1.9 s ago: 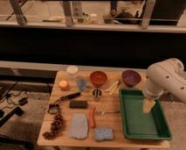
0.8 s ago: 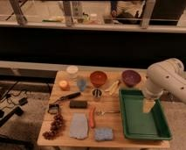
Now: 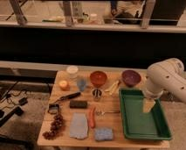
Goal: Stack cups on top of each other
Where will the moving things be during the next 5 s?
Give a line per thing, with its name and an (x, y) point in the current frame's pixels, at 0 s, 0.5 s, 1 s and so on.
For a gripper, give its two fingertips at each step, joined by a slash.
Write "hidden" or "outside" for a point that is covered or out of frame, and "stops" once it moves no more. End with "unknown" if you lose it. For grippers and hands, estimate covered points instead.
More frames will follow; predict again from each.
robot's right gripper: (146, 110)/(140, 88) (146, 110)/(140, 88) (146, 110)/(140, 88) (135, 107)/(129, 86) (124, 106)/(116, 85) (117, 109)/(106, 89) (116, 109)/(106, 89) (112, 109)/(102, 90) (109, 107)/(98, 89) (106, 106)/(95, 89) (103, 107)/(92, 90)

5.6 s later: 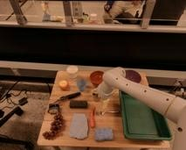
small metal cup: (97, 95) (97, 95) (97, 95) (97, 95) (97, 95) (97, 95) (98, 96) (98, 93) (97, 87) (91, 84) (85, 81)
robot's right gripper: (102, 107)/(91, 92) (103, 107)/(93, 92) (104, 106)/(94, 91) (105, 106)/(95, 91) (106, 107)/(95, 91) (105, 106)/(97, 93) (102, 103)/(98, 96) (102, 98)/(101, 96) (100, 91)/(99, 90) (93, 87)/(92, 86) (88, 84)/(87, 83)

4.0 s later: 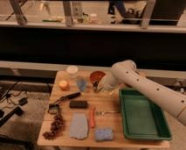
small metal cup: (97, 87) (91, 84) (85, 81) (81, 79) (81, 79) (81, 79) (80, 79) (80, 79) (80, 80) (81, 84) (83, 85)
robot's right gripper: (100, 91)/(99, 90) (93, 87)/(92, 86) (88, 84)/(87, 83) (84, 83)/(83, 82) (83, 82)/(82, 81) (83, 82)/(82, 81) (83, 82)/(82, 81) (82, 82)/(81, 81) (85, 86)/(78, 78) (88, 89)/(76, 75) (88, 89)/(76, 75)

